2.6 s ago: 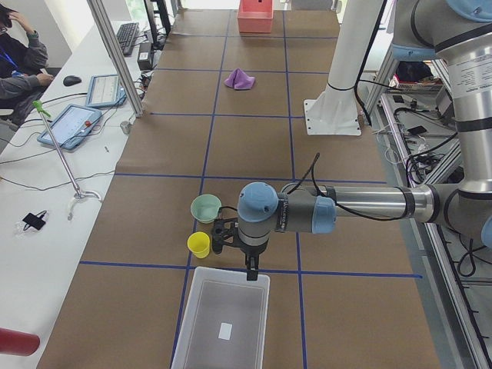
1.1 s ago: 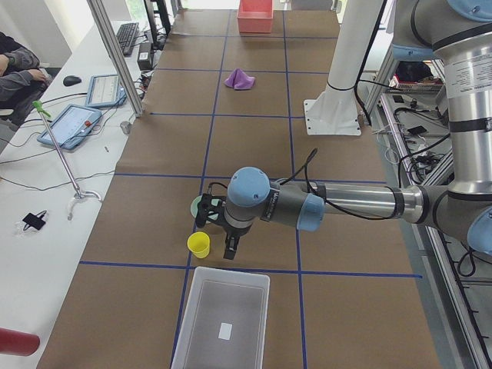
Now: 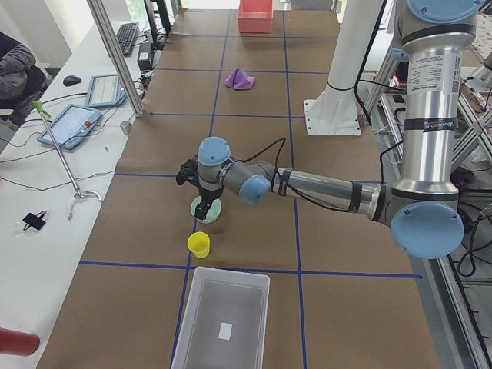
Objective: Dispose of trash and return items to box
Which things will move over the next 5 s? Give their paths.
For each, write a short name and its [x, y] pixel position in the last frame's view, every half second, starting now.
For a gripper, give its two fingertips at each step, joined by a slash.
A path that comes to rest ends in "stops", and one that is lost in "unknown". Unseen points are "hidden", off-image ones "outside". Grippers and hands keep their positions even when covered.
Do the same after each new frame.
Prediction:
yellow cup: [199, 244] [199, 244] [199, 244] [196, 236] [192, 227] [193, 244] [197, 291] [202, 339] [211, 355] [216, 357] [218, 356]
left gripper: [199, 219]/[203, 214] [197, 228]/[201, 224] [194, 237]/[198, 234] [192, 228]/[195, 226] [189, 219]/[192, 217] [189, 237]/[191, 235] [192, 288]/[195, 285] [196, 339]/[199, 336] [205, 360]/[208, 356] [197, 355]/[202, 349] [184, 341]/[192, 332]

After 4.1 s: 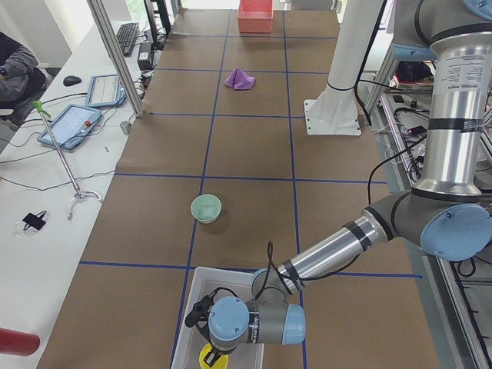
light green bowl: [206, 208] [206, 208] [206, 208] [206, 208] [206, 208] [206, 208] [206, 208] [206, 208] hidden [205, 243] [213, 269]
left gripper: [208, 364]/[211, 361] [194, 352]/[200, 345] [186, 330]/[194, 321] [193, 283]/[198, 275] [200, 235]/[203, 228] [200, 223]/[203, 217] [198, 224]/[202, 218] [196, 222]/[199, 218] [193, 219]/[195, 217] [182, 248]/[185, 246] [183, 292]/[186, 290]

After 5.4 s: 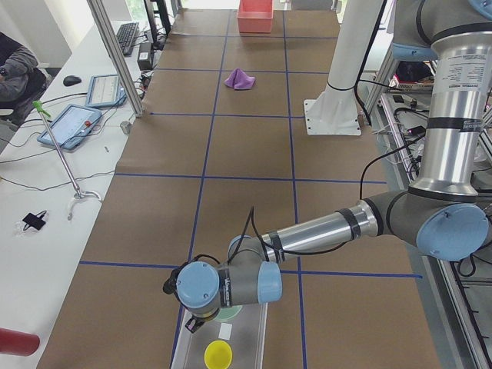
light green bowl: [224, 304] [221, 313] [218, 322] stops
left gripper: [190, 330]/[193, 327] [191, 334]/[194, 331] [191, 339]/[195, 335] [195, 309]/[199, 305] [200, 267]/[204, 261] [213, 269]/[216, 262] [224, 280]/[227, 273] [227, 278]/[229, 272] [229, 277]/[230, 270] stops
right gripper: outside outside outside outside outside outside [240, 15]/[241, 13] [236, 36]/[238, 34] [233, 58]/[235, 55] [233, 67]/[235, 65] [235, 63]/[237, 61]

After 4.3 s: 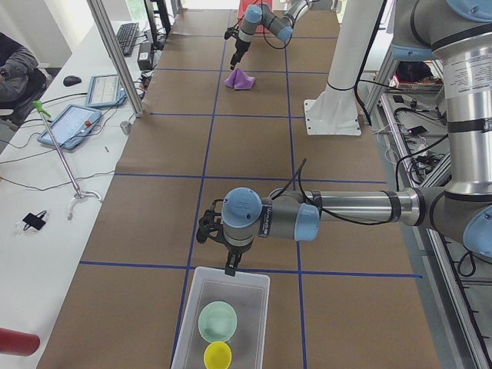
purple cloth: [239, 80] [239, 76] [238, 72] [236, 64] [230, 37] hidden hidden hidden [257, 8] [255, 15] [255, 16]
left gripper: [230, 276]/[231, 269] [231, 277]/[232, 270] [232, 278]/[234, 271] [235, 280]/[236, 274] [245, 291]/[246, 284] [248, 295]/[248, 288] [250, 297]/[250, 291] [248, 296]/[249, 289] [248, 294]/[248, 287] stops
right gripper: [231, 69]/[234, 66] [234, 65]/[236, 63] [236, 61]/[238, 60] [237, 53]/[239, 52] [230, 25]/[231, 25] outside outside outside outside [253, 4]/[254, 3] outside

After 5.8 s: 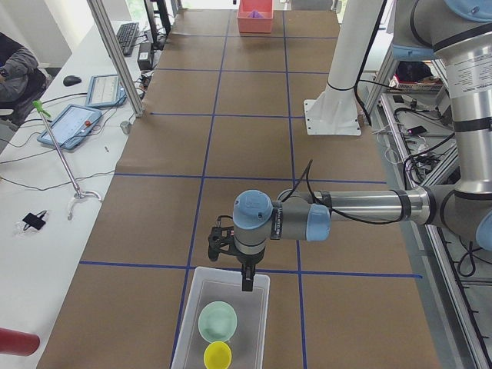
left gripper: [248, 291]/[248, 284] [249, 285]/[249, 278] [250, 278]/[250, 272] [251, 273]/[251, 267] [251, 273]/[251, 266] [251, 272]/[251, 266] [250, 271]/[250, 265] stops

